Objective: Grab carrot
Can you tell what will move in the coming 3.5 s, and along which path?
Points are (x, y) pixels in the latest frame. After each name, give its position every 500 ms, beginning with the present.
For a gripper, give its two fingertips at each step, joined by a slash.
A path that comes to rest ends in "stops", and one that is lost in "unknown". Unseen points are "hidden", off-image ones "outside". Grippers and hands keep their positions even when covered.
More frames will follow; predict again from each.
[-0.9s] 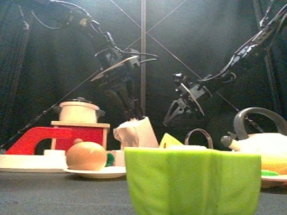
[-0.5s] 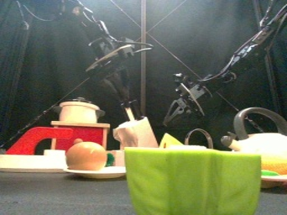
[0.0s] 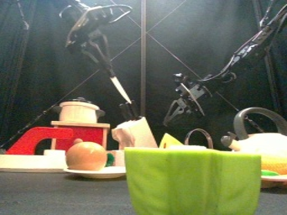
knife with black handle: (117, 83) (101, 70) (93, 56) (88, 45) (86, 48) (86, 50) (86, 51) (87, 55)
yellow toy corn: (273, 164) (273, 164) (273, 164) (273, 164) (273, 164) (273, 162) (277, 162) (278, 162)
left gripper: (108, 73)/(113, 71) (89, 61)/(93, 58) (76, 50)/(78, 46) (70, 44)/(73, 38) (68, 47)/(71, 41) (68, 49)/(71, 43) (68, 50)/(71, 44) (69, 53)/(72, 47)
right gripper: (164, 125)/(167, 126) (168, 112)/(172, 113) (185, 107)/(189, 109) (246, 100)/(254, 100) (259, 134)/(262, 133) (269, 148)/(254, 143) (262, 162)/(252, 158) (260, 163)/(254, 160)

